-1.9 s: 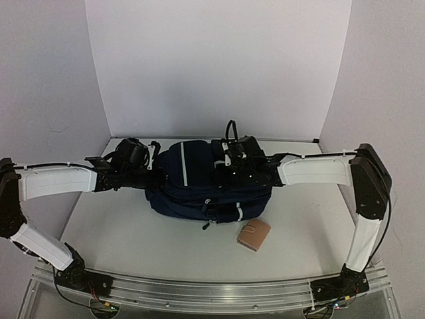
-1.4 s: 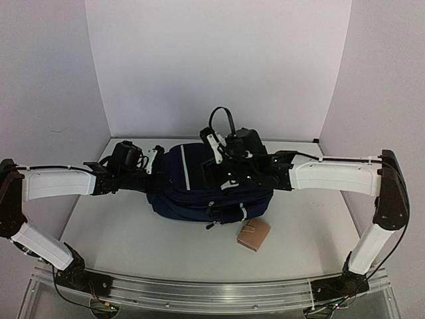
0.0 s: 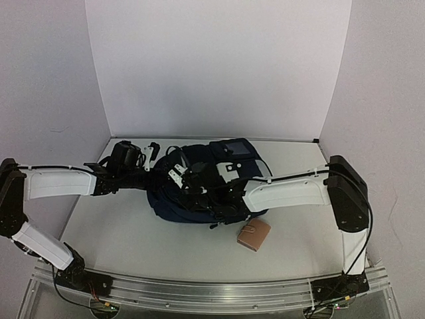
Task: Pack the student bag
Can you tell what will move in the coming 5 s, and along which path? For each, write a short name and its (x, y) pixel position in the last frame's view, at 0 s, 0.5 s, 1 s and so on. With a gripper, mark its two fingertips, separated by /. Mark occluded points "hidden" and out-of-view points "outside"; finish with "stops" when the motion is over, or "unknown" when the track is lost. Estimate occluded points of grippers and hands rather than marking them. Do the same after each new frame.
navy backpack: (209, 183) (209, 191) (209, 191) (209, 191) (210, 191) (214, 191) (218, 190) (221, 178) (224, 170) stops
left gripper: (169, 179)/(169, 181) (165, 168)/(165, 170) (164, 169)/(163, 172) (163, 169)/(163, 172) (166, 166)/(165, 168) (176, 161)/(174, 164) (172, 152)/(171, 155) (159, 153)/(158, 156) (160, 167)/(159, 170) (166, 178)/(166, 181) (167, 180)/(167, 183)
right gripper: (179, 199)/(183, 203) (205, 201)/(212, 214) (192, 189)/(201, 207) (179, 191)/(188, 207) (180, 185)/(188, 201) (189, 183)/(196, 197) (195, 176)/(200, 187) (195, 160)/(198, 168) (215, 159)/(217, 170) (248, 197)/(260, 210) (259, 224)/(273, 236)

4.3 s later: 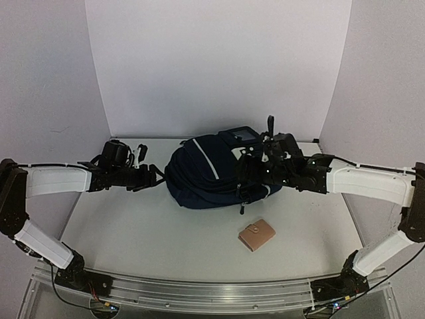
tan leather wallet: (257, 235) (257, 235) (256, 235) (253, 233) (245, 228) (228, 209) (211, 189) (203, 182) (197, 182) (166, 173) (142, 167)
left gripper: (166, 176)/(165, 179) (167, 179)/(166, 183) (167, 180)/(167, 183) (167, 179)/(167, 182) (168, 179)/(167, 182) (182, 178)/(183, 182) (198, 177)/(200, 182) (205, 175)/(206, 179) (200, 174)/(201, 178) (167, 165)/(169, 167) (142, 159)/(143, 162)
right gripper: (238, 167)/(238, 183) (257, 220)/(274, 231) (260, 227)/(271, 238) (259, 229)/(265, 235) (254, 225)/(258, 229) (238, 204)/(240, 208) (220, 182)/(221, 186) (212, 173)/(213, 177) (209, 169)/(214, 175) (202, 164)/(206, 176) (194, 164)/(199, 178)

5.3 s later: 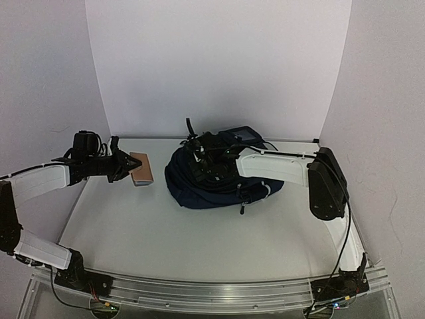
navy backpack: (224, 170) (224, 170) (223, 172) (222, 173) (222, 173) (222, 173) (223, 173) (223, 173) (223, 173) (223, 173) (216, 173)
tan leather wallet: (141, 169) (155, 166) (178, 160) (200, 158) (201, 159) (202, 161) (205, 161) hidden hidden hidden hidden
left gripper: (141, 161)/(142, 164) (154, 158)/(156, 160) (178, 152)/(179, 154) (199, 149)/(200, 151) (196, 150)/(198, 154) (196, 154)/(198, 158) (202, 157)/(203, 160) (187, 154)/(186, 157) (184, 141)/(183, 144) (192, 141)/(184, 149) (192, 160)/(185, 172)
right gripper: (190, 168)/(197, 181) (198, 154)/(201, 163) (202, 152)/(205, 160) (205, 152)/(207, 159) (205, 153)/(208, 160) (205, 154)/(208, 161) (205, 155)/(208, 162) (209, 145)/(212, 155) (251, 153)/(251, 165) (269, 173)/(275, 185) (258, 168)/(264, 177)

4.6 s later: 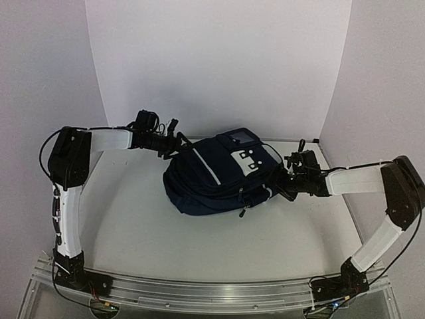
navy backpack: (222, 173) (214, 174) (213, 186) (212, 186) (211, 186) (212, 183) stops
left gripper: (193, 144)/(182, 154) (192, 164)/(186, 177) (207, 186)/(193, 203) (181, 178)/(174, 194) (180, 182)/(173, 194) (187, 184)/(179, 196) (195, 185)/(188, 197) (204, 193)/(198, 201) (209, 198)/(204, 203) (207, 201)/(205, 203) (217, 201)/(215, 203)
right gripper: (268, 176)/(276, 189) (256, 165)/(261, 175) (247, 154)/(252, 164) (250, 157)/(257, 167) (252, 169)/(258, 181) (254, 172)/(258, 178) (255, 169)/(256, 171) stops

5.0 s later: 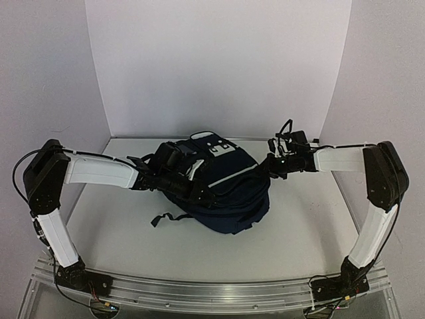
navy backpack: (215, 183) (215, 183) (215, 183) (215, 183) (214, 183) (211, 182) (207, 181) (202, 181) (197, 180) stops
left gripper: (218, 201)/(216, 203) (198, 173)/(195, 187) (195, 168)/(187, 187) (196, 171)/(186, 191) (193, 172)/(184, 190) (186, 174)/(178, 190) (180, 175)/(173, 191) (172, 174)/(166, 186) (180, 149)/(170, 164) (223, 175)/(211, 185) (237, 178)/(216, 188)
right gripper: (258, 167)/(259, 170) (254, 159)/(257, 174) (228, 187)/(233, 200) (210, 203)/(216, 213) (214, 195)/(219, 205) (226, 192)/(229, 199) (238, 189)/(240, 193) (243, 183)/(245, 185) stops

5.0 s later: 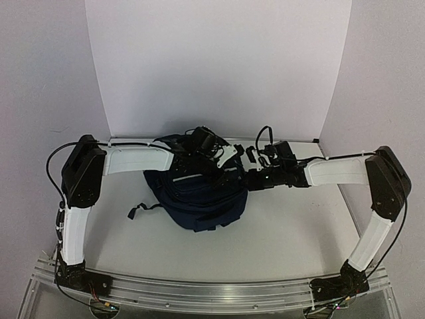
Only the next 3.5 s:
navy backpack: (196, 179) (196, 179) (194, 183) (191, 184) (187, 185) stops
left gripper: (236, 178)/(216, 188) (239, 183)/(225, 192) (226, 186)/(211, 195) (221, 188)/(205, 198) (225, 192)/(206, 204) (179, 158)/(168, 166) (111, 143)/(117, 152) (95, 156)/(104, 169)
right gripper: (241, 181)/(242, 184) (242, 183)/(244, 185) (236, 177)/(238, 180) (233, 173)/(235, 176) (231, 168)/(234, 171) (257, 163)/(265, 170) (303, 143)/(307, 156) (318, 155)/(317, 172)

